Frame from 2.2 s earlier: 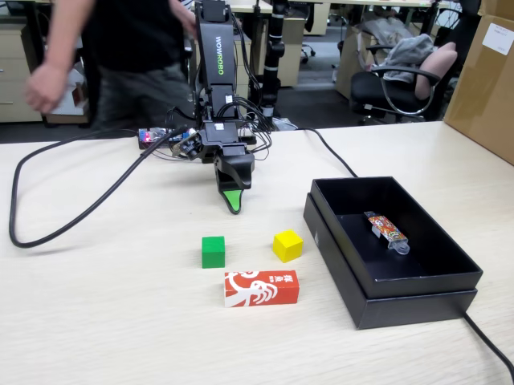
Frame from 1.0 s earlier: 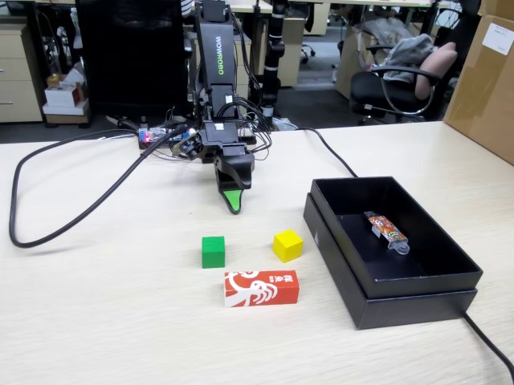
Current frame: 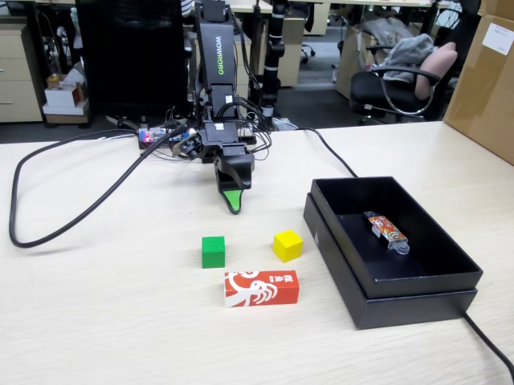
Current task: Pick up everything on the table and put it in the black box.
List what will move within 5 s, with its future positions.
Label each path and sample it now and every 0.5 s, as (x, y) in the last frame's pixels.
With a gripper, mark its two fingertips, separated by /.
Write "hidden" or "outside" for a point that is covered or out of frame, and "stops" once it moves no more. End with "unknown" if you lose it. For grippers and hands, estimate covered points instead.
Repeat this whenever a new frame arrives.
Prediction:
yellow cube: (288, 245) (288, 245) (288, 245) (288, 245) (288, 245) (288, 245) (287, 244) (285, 242) (300, 193) (333, 173) (352, 196)
gripper: (235, 213)/(243, 188) (235, 213)/(243, 188) (239, 214)/(250, 189) (248, 200)/(263, 191) (269, 200)/(293, 212) (278, 221)/(302, 242) (280, 234)/(299, 256) (280, 240)/(291, 259) (294, 191)/(310, 207) (325, 171)/(347, 184) (339, 183)/(365, 194)

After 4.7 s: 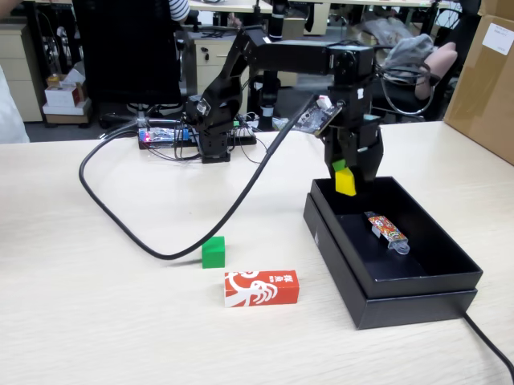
yellow cube: (349, 181) (354, 206) (360, 231) (361, 236) stops
green cube: (213, 252) (213, 252) (213, 252) (213, 252) (213, 252) (213, 252) (213, 251) (225, 229) (289, 193) (349, 167) (345, 197)
gripper: (340, 179)/(363, 191) (339, 185)/(367, 197) (339, 191)/(371, 203) (289, 182)/(315, 192) (236, 206)/(244, 223) (213, 229)/(214, 252) (212, 244)/(210, 264) (223, 226)/(223, 245) (283, 191)/(294, 206) (340, 167)/(361, 178) (336, 193)/(357, 207)

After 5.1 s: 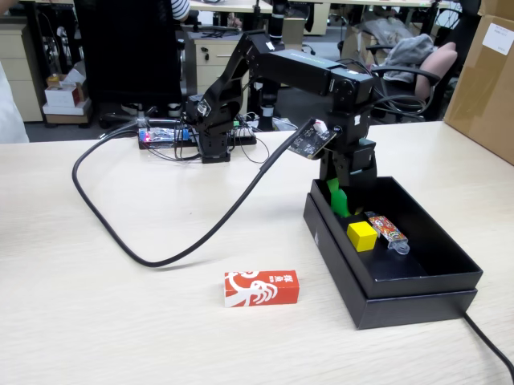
green cube: (345, 203) (347, 225) stops
red and white carton: (261, 288) (261, 288) (261, 288) (260, 284) (259, 280) (266, 262) (304, 187) (355, 158) (369, 197) (374, 217) (380, 218)
gripper: (335, 198)/(356, 213) (324, 172)/(353, 176) (251, 205)/(267, 222) (252, 228)/(264, 248) (253, 252)/(261, 273) (260, 257)/(266, 278) (292, 186)/(308, 200) (340, 157)/(362, 170) (353, 184)/(381, 196) (325, 199)/(351, 208) (275, 200)/(296, 207)

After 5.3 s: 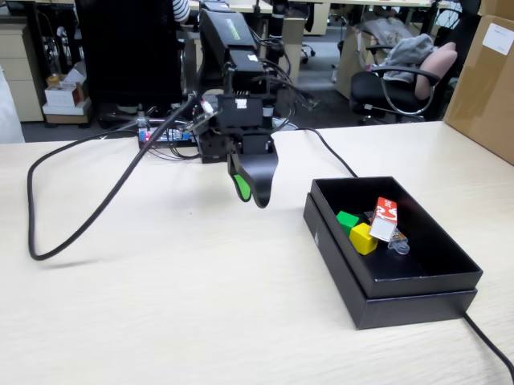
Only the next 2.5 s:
gripper: (246, 201)/(263, 207) (234, 203)/(252, 199) (230, 210)/(246, 195) (236, 211)/(250, 192) stops

